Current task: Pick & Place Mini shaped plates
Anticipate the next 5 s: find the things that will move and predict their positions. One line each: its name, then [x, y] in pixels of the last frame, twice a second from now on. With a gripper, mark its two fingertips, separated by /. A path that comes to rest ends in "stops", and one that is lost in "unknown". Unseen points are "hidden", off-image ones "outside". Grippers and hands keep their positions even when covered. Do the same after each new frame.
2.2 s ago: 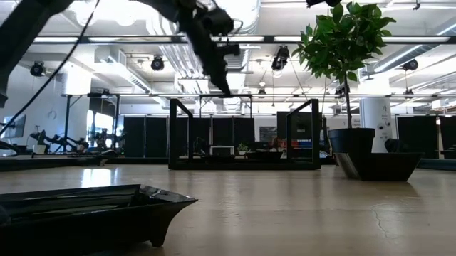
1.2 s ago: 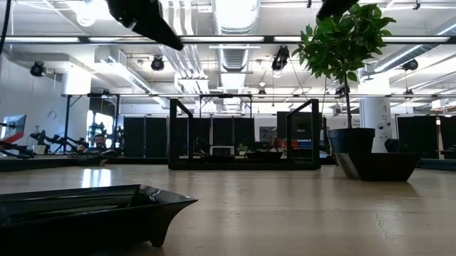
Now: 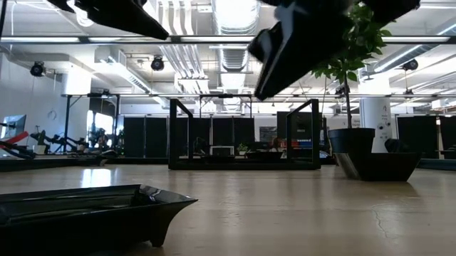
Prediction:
black boat-shaped mini plate: [85, 218] [85, 218] [85, 218] [85, 218] [86, 218] [86, 220] [93, 201] [147, 96] [205, 75] [231, 117] [246, 143]
robot's left gripper: [165, 34]/[164, 33] [133, 9]/[130, 7] outside outside outside outside outside outside outside outside [152, 10]/[153, 10]
robot's right gripper: [265, 95]/[260, 97] [173, 93]/[169, 98] [96, 117]/[95, 125] [110, 157]/[107, 159] [99, 175]/[95, 175] [117, 205]/[113, 204] [124, 200]/[124, 200] [171, 68]/[171, 68] [208, 75]/[208, 75] [235, 120]/[235, 120] [247, 140]/[247, 140]

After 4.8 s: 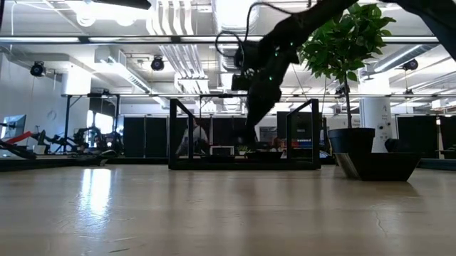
black boat-shaped mini plate: [247, 141] [245, 147] [245, 151] [244, 151] [243, 152] [243, 154] [242, 156] stops
robot's left gripper: [149, 5]/[149, 5] [153, 11]/[153, 11] [153, 11]/[153, 11] [155, 0]/[156, 0] [160, 7]/[161, 7] [161, 10]/[162, 10] [161, 10]/[162, 11] [161, 13]/[162, 14] [137, 44]/[135, 44] [73, 65]/[67, 63] [20, 88]/[11, 86]
robot's right gripper: [245, 132]/[245, 132] [246, 141]/[246, 141] [248, 147]/[248, 147] [246, 147]/[246, 147] [246, 147]/[246, 147] [249, 148]/[249, 148] [253, 148]/[254, 149] [254, 123]/[255, 124] [247, 68]/[246, 68] [247, 39]/[247, 39] [251, 23]/[250, 23]

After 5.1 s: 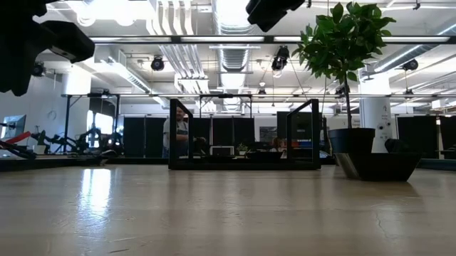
black angular mini dish: hidden hidden hidden hidden hidden hidden hidden hidden hidden [139, 7] [165, 1]
robot's left gripper: [16, 89]/[6, 87] outside outside outside outside outside outside outside outside outside outside
robot's right gripper: [252, 20]/[251, 20] [255, 11]/[255, 12] [261, 8]/[261, 9] outside outside outside outside outside outside outside [258, 20]/[258, 20]

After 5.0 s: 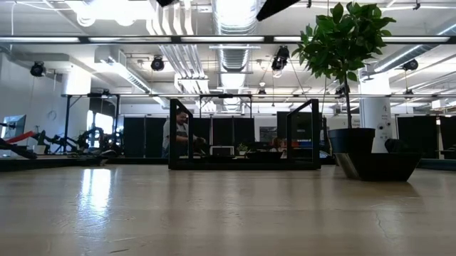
black angular mini dish: [165, 1] [179, 2] [183, 1] [186, 2] [188, 3] [190, 4] [198, 4] [206, 4] [217, 15] [233, 41] [247, 70]
robot's right gripper: [258, 20]/[258, 20] [256, 13]/[256, 13] outside outside outside outside outside outside outside [246, 38]/[246, 38] [261, 70]/[261, 70]

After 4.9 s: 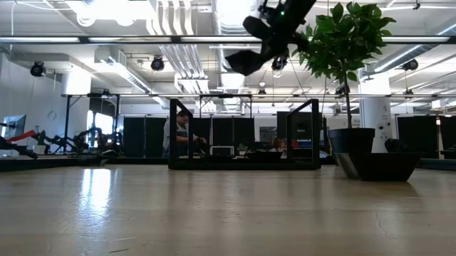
black angular mini dish: [245, 62] [253, 91] [258, 111] [260, 121] [260, 126] [258, 126] [257, 125] [256, 129] [257, 135] [260, 143] [262, 151]
robot's right gripper: [260, 64]/[260, 64] [268, 91]/[268, 91] [271, 112]/[271, 112] [275, 119]/[275, 119] [274, 123]/[274, 123] [272, 123]/[272, 123] [272, 122]/[272, 122] [269, 122]/[269, 122] [273, 133]/[273, 133] [270, 133]/[270, 133] [264, 126]/[270, 126]

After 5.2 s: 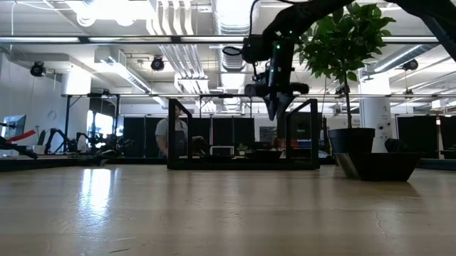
robot's right gripper: [272, 120]/[277, 119] [265, 89]/[265, 89] [254, 46]/[254, 46] [283, 3]/[283, 3] outside outside outside outside outside outside outside

